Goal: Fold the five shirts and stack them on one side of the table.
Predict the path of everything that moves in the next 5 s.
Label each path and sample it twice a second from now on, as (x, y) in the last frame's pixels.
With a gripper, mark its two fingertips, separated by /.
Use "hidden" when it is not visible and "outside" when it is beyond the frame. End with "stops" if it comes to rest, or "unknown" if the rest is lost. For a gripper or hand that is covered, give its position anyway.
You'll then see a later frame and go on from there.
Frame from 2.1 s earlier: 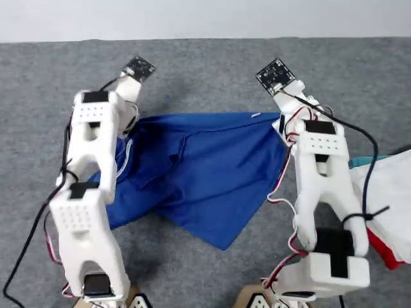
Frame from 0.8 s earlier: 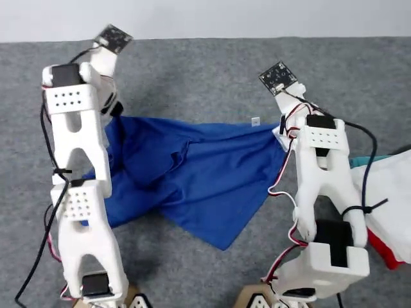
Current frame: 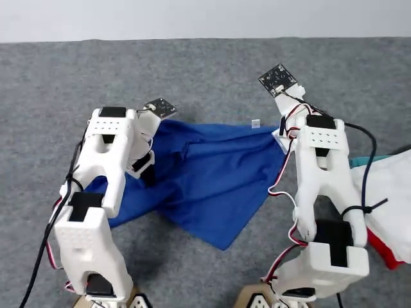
blue shirt: (187, 173) (187, 173) (189, 173) (190, 169) (187, 152) (167, 139) (171, 157) (175, 174) (179, 191) (183, 172) (186, 152)
left gripper: (153, 185)/(139, 182) (150, 184)/(144, 182) (138, 169)/(133, 167) (125, 130)/(120, 128) (107, 80)/(100, 77) (22, 77)/(8, 71) (50, 88)/(38, 83) (78, 100)/(68, 96) (105, 111)/(99, 108) (115, 83)/(109, 81) (123, 56)/(118, 55)
right gripper: (287, 142)/(292, 139) (287, 142)/(292, 139) (288, 140)/(293, 137) (295, 128)/(299, 125) (307, 105)/(313, 102) (360, 116)/(371, 108) (333, 121)/(343, 115) (307, 127)/(314, 122) (281, 132)/(286, 129) (277, 99)/(282, 96) (275, 67)/(280, 64)

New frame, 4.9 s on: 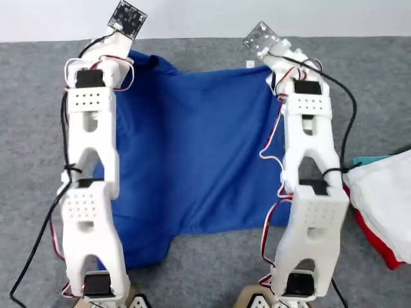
blue shirt: (186, 157) (187, 141) (187, 161) (186, 166) (186, 173) (188, 178) (188, 182) stops
left gripper: (122, 60)/(118, 58) (124, 54)/(120, 53) (127, 102)/(122, 100) (128, 120)/(123, 118) (128, 162)/(123, 160) (121, 196)/(116, 194) (119, 219)/(114, 217) (117, 225)/(111, 222) (116, 206)/(107, 203) (115, 187)/(103, 183) (118, 176)/(105, 173)
right gripper: (275, 73)/(279, 70) (278, 57)/(282, 54) (279, 90)/(283, 87) (280, 103)/(285, 100) (282, 122)/(286, 119) (284, 153)/(289, 150) (284, 181)/(289, 179) (284, 193)/(289, 191) (282, 181)/(290, 179) (281, 168)/(291, 166) (280, 159)/(290, 158)

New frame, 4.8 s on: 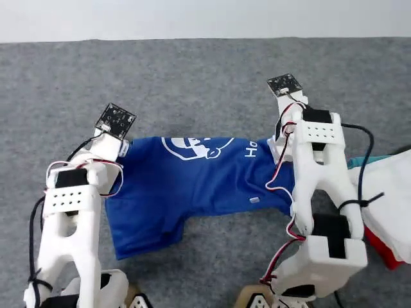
left gripper: (114, 175)/(100, 171) (122, 177)/(112, 175) (130, 179)/(124, 178) (134, 180)/(128, 179) stops
right gripper: (280, 160)/(291, 159) (280, 157)/(289, 156) (279, 154)/(288, 153) (276, 148)/(283, 146) (272, 144)/(278, 142) (278, 143)/(284, 142) (294, 139)/(299, 139) (299, 134)/(305, 133) (292, 144)/(298, 143) (283, 194)/(288, 193) (287, 200)/(292, 200)

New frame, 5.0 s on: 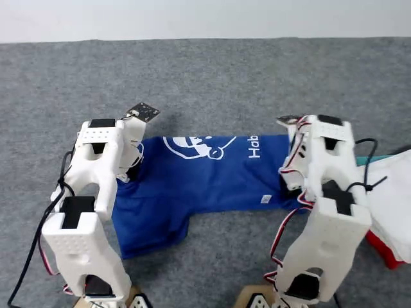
left gripper: (134, 180)/(129, 179) (134, 180)/(129, 179) (134, 175)/(129, 174) (125, 154)/(120, 155) (96, 152)/(91, 154) (109, 170)/(104, 171) (125, 168)/(120, 168) (117, 162)/(112, 163) (110, 161)/(105, 162) (85, 161)/(81, 163) (51, 168)/(46, 170)
right gripper: (287, 200)/(292, 200) (297, 184)/(302, 184) (290, 163)/(295, 161) (291, 165)/(296, 163) (291, 169)/(296, 167) (288, 180)/(293, 179) (287, 180)/(292, 179) (287, 180)/(292, 179) (287, 180)/(292, 179) (283, 182)/(288, 181) (263, 201)/(268, 198)

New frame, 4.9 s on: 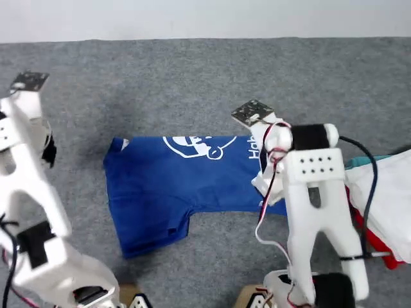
blue shirt: (195, 183) (195, 183) (195, 183) (195, 183) (195, 183) (195, 183) (195, 183) (195, 184) (198, 182) (202, 177) (206, 173)
left gripper: (54, 163)/(49, 166) (31, 199)/(27, 202) (15, 226)/(11, 229) (14, 227)/(10, 230) (14, 227)/(10, 230) (14, 227)/(10, 230) (9, 229)/(5, 232) stops
right gripper: (270, 199)/(275, 196) (219, 214)/(223, 209) (176, 230)/(179, 220) (158, 245)/(160, 228) (156, 249)/(157, 231) (156, 254)/(156, 238) (153, 252)/(153, 243) (150, 245)/(150, 240) (151, 218)/(151, 213) (153, 193)/(153, 188) (155, 175)/(156, 170)

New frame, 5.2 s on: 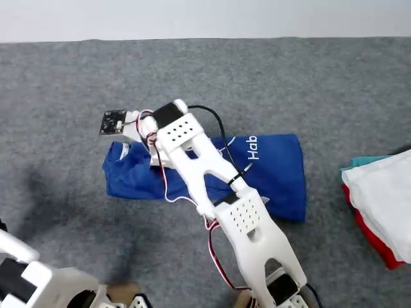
left gripper: (7, 230)/(3, 233) (9, 230)/(5, 234) (9, 230)/(5, 234) (10, 230)/(6, 234) (10, 230)/(6, 234) (9, 230)/(5, 234) (9, 230)/(5, 234) (9, 230)/(5, 234) (26, 225)/(22, 228) (70, 201)/(65, 204) (116, 173)/(111, 174)
right gripper: (156, 169)/(157, 164) (164, 155)/(171, 144) (153, 164)/(157, 158) (145, 180)/(147, 175) (136, 179)/(139, 173) (134, 189)/(136, 184) (138, 181)/(141, 176) (143, 173)/(146, 168) (152, 161)/(155, 156) (190, 155)/(194, 151) (236, 154)/(240, 150)

